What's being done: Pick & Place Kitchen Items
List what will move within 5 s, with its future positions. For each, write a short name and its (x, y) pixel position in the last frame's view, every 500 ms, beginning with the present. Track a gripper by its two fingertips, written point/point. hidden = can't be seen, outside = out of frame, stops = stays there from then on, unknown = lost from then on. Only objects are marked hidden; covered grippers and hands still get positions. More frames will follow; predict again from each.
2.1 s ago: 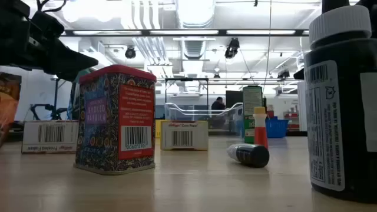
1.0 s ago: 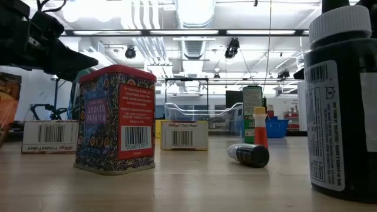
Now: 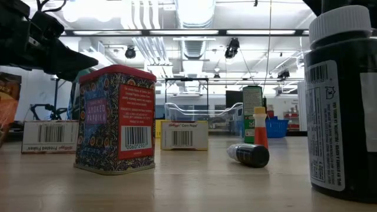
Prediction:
robot's right gripper: (297, 8)/(297, 8) (261, 9)/(260, 14) (262, 23)/(264, 31) (254, 14)/(255, 24) (281, 25)/(286, 34) (310, 30)/(318, 41) (318, 43)/(327, 50) (275, 57)/(287, 63) (264, 78)/(280, 81) (246, 69)/(261, 75) (242, 66)/(260, 72)

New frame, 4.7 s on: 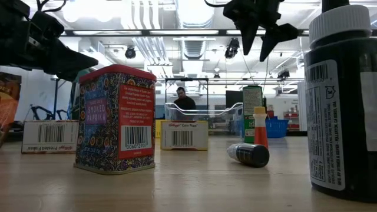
green Apple Jacks cereal box: (252, 115) (252, 115) (252, 115) (252, 115) (252, 115) (252, 115) (253, 115) (254, 115) (251, 113) (244, 106) (236, 99)
robot's right gripper: (245, 67)/(259, 73) (242, 65)/(262, 73) (237, 74)/(258, 80) (233, 90)/(259, 94) (235, 96)/(261, 99) (236, 115)/(264, 118) (234, 125)/(260, 129) (241, 133)/(262, 137) (236, 128)/(251, 131) (232, 123)/(244, 126) (221, 110)/(231, 114)

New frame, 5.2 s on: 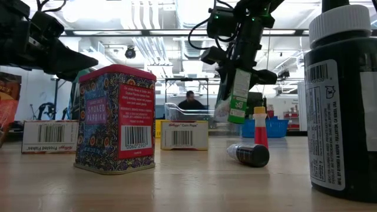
green Apple Jacks cereal box: (233, 96) (226, 90) (223, 89) (223, 90) (222, 92) (223, 104) (224, 115) stops
robot's right gripper: (221, 110)/(232, 114) (219, 108)/(228, 112) (203, 76)/(208, 79) (215, 76)/(218, 76) (219, 104)/(221, 103) (219, 111)/(219, 111) (221, 124)/(221, 124) (222, 127)/(222, 126) (221, 125)/(221, 124) (221, 110)/(221, 109) (221, 85)/(223, 84)

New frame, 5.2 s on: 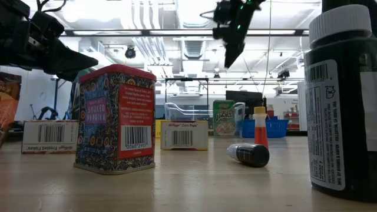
robot's right gripper: (228, 72)/(229, 73) (250, 48)/(252, 51) (282, 45)/(284, 50) (309, 58)/(325, 62) (315, 69)/(345, 68) (320, 82)/(359, 76) (315, 97)/(358, 92) (321, 114)/(358, 111) (334, 133)/(369, 132) (333, 141)/(362, 141) (330, 140)/(350, 141)

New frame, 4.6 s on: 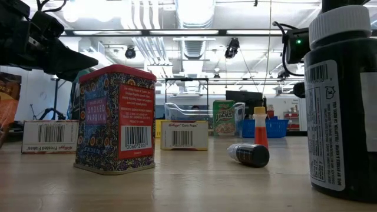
red cereal box: hidden hidden (309, 106) (271, 70) (239, 62) (225, 75) (224, 94) (228, 110) (230, 116) stops
robot's right gripper: (333, 141)/(360, 141) (327, 139)/(347, 141) (299, 125)/(312, 129) (258, 82)/(265, 87) (230, 74)/(234, 76) (226, 92)/(227, 92) (226, 109)/(226, 108) (230, 121)/(229, 120) (232, 130)/(230, 128) (232, 130)/(230, 129) (231, 122)/(230, 119)

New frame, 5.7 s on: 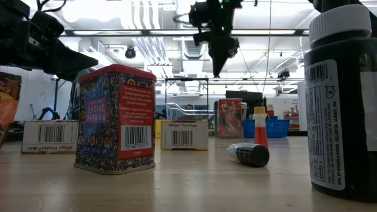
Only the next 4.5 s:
robot's left gripper: (96, 72)/(96, 71) (96, 72)/(96, 71) (96, 72)/(96, 71) (96, 72)/(96, 71) (96, 72)/(96, 71) (96, 72)/(96, 71) (96, 72)/(96, 71) (96, 72)/(96, 71) (95, 71)/(93, 69) (103, 60)/(100, 55)
robot's right gripper: (216, 82)/(216, 81) (215, 65)/(216, 66) (204, 63)/(206, 63) (182, 52)/(183, 52) (213, 61)/(214, 62) (249, 37)/(249, 37) (289, 42)/(289, 42) (307, 66)/(307, 66) (309, 74)/(309, 74) (309, 74)/(309, 74)

